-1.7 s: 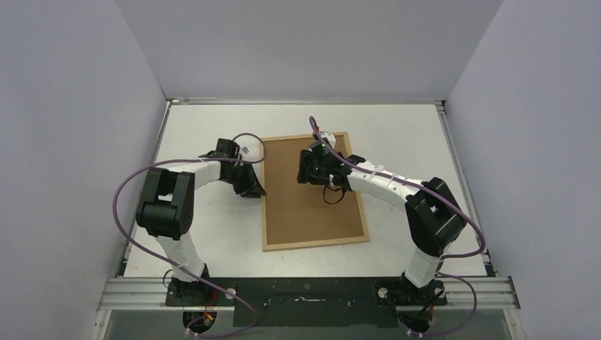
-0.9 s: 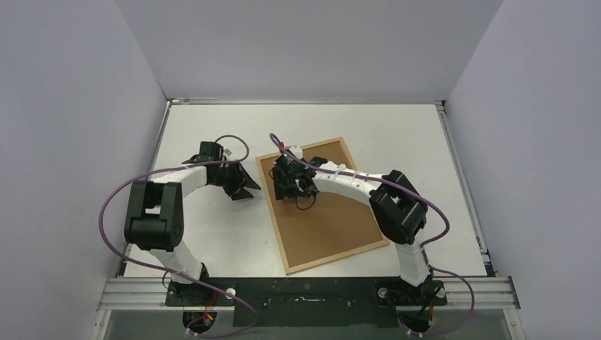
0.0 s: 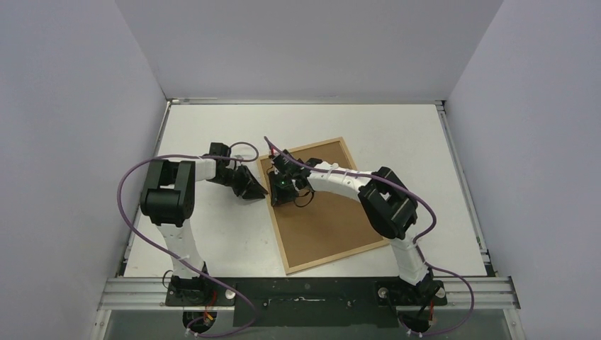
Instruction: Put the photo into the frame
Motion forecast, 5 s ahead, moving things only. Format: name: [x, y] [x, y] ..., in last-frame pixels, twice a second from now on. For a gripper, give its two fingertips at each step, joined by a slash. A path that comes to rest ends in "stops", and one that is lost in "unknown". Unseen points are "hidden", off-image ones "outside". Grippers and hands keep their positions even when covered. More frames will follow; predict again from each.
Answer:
robot's right gripper: [273, 203]/[277, 203] [266, 195]/[267, 195] [271, 203]/[273, 203] [270, 201]/[272, 201] [269, 202]/[270, 202] [271, 202]/[272, 202] [272, 202]/[273, 202] [275, 203]/[276, 203] [272, 171]/[273, 172] [263, 173]/[264, 173] [265, 170]/[267, 171]

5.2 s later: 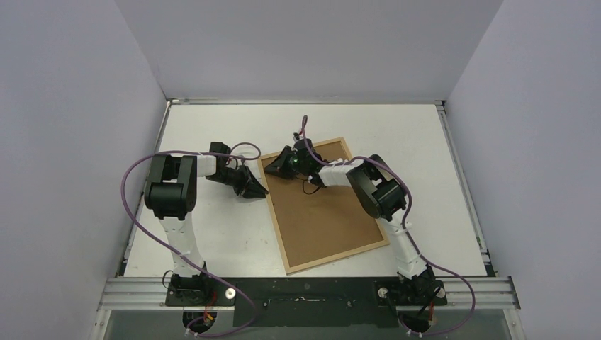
robot's right gripper: [265, 169]/[266, 170] [264, 170]/[265, 170] [263, 169]/[264, 170] [263, 169]/[263, 170] [264, 170]/[265, 171] [264, 171]/[265, 171] [265, 171]/[266, 171] [266, 173]/[267, 173] [272, 172]/[273, 172] [285, 185]/[289, 186] [279, 229]/[280, 229]

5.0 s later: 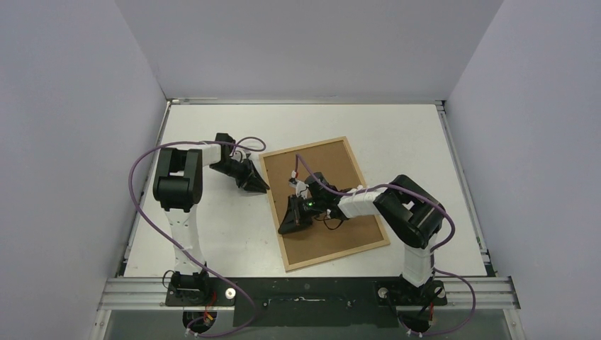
wooden picture frame with brown backing: [319, 200] [319, 200] [319, 200] [319, 201] [317, 202] [313, 199] [306, 189] [302, 186] [301, 191] stops
robot's left gripper: [266, 192]/[268, 189] [266, 192]/[268, 189] [264, 192]/[268, 187] [255, 194]/[269, 181] [264, 201]/[279, 191] [265, 197]/[275, 190] [272, 160]/[281, 155] [277, 149]/[288, 144] [245, 169]/[261, 160] [228, 203]/[237, 197] [226, 208]/[231, 204]
robot's right gripper: [279, 231]/[280, 231] [280, 231]/[281, 231] [297, 208]/[299, 208] [354, 183]/[373, 194] [349, 201]/[369, 212] [352, 209]/[366, 215] [328, 221]/[342, 226] [306, 225]/[323, 228] [281, 193]/[291, 194] [242, 207]/[243, 207] [236, 207]/[237, 208]

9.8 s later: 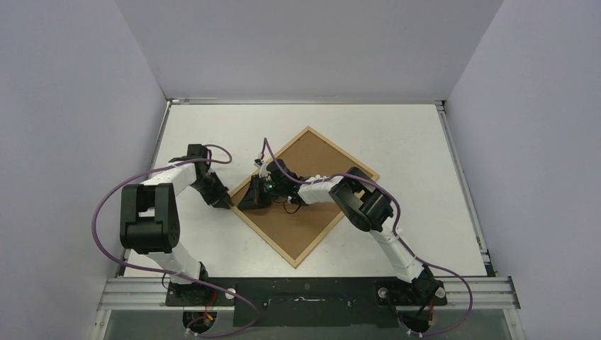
wooden picture frame with brown backing: [301, 192] [301, 192] [301, 192] [301, 192] [301, 190] [301, 188] [304, 188] [307, 187] [311, 187] stops
robot's left gripper: [230, 207]/[233, 205] [230, 207]/[232, 205] [229, 206]/[244, 195] [231, 205]/[246, 193] [237, 184]/[250, 173] [243, 154]/[255, 144] [230, 167]/[245, 159] [236, 192]/[241, 189] [249, 195]/[250, 194] [254, 199]/[255, 197] [254, 199]/[255, 198]
robot's right gripper: [240, 207]/[241, 207] [252, 196]/[254, 196] [314, 136]/[332, 142] [346, 148]/[368, 154] [351, 171]/[372, 178] [343, 197]/[366, 204] [329, 163]/[348, 168] [270, 179]/[275, 182] [258, 185]/[261, 187] [256, 188]/[258, 189] [255, 194]/[257, 195]

